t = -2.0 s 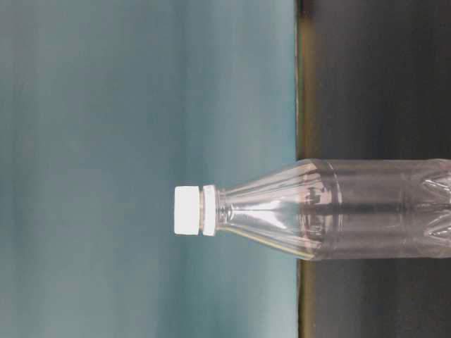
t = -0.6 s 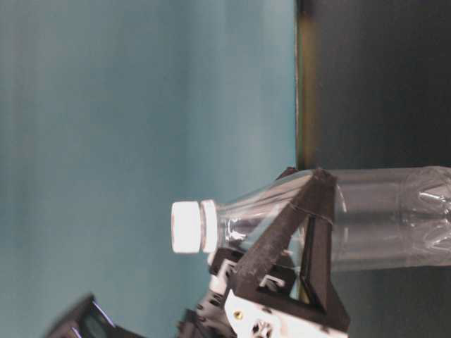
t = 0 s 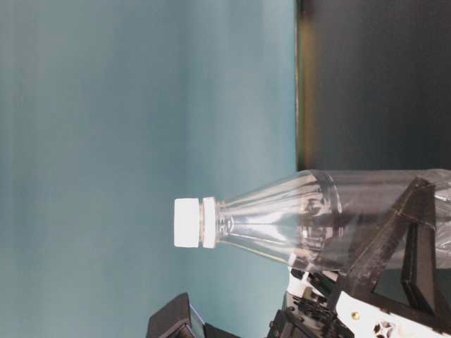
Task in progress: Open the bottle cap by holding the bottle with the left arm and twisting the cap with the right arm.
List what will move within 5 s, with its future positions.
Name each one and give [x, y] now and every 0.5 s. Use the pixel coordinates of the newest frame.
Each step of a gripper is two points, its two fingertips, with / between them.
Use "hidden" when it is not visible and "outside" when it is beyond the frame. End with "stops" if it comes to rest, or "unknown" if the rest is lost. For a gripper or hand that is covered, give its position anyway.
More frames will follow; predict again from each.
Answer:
left gripper: outside outside [114, 60]/[132, 22] [134, 192]/[155, 129] [163, 241]/[180, 179] [179, 235]/[187, 192] [194, 228]/[194, 206] [196, 210]/[194, 224] [196, 207]/[194, 227] [212, 183]/[194, 220] [154, 203]/[158, 190]

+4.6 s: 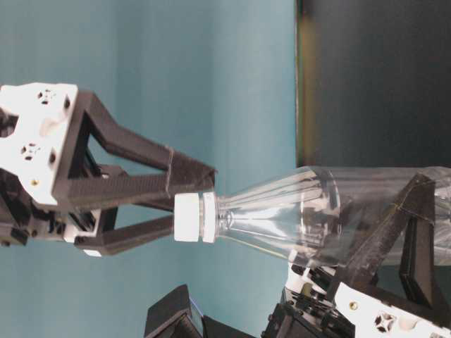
left gripper: [215, 178]/[195, 218] [141, 208]/[150, 184] [128, 238]/[149, 171] [184, 239]/[193, 190] [194, 225]/[198, 198] [196, 208]/[195, 212] [197, 199]/[194, 221] [196, 199]/[193, 221] [168, 214]/[174, 209] [141, 230]/[155, 196] [114, 244]/[137, 185]

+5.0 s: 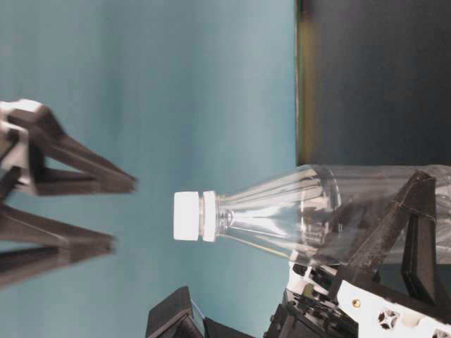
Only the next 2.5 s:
left gripper: [113, 244]/[136, 184] [142, 235]/[157, 193] [171, 226]/[177, 202] [191, 213]/[191, 206] [177, 186]/[178, 196] [162, 159]/[166, 186]

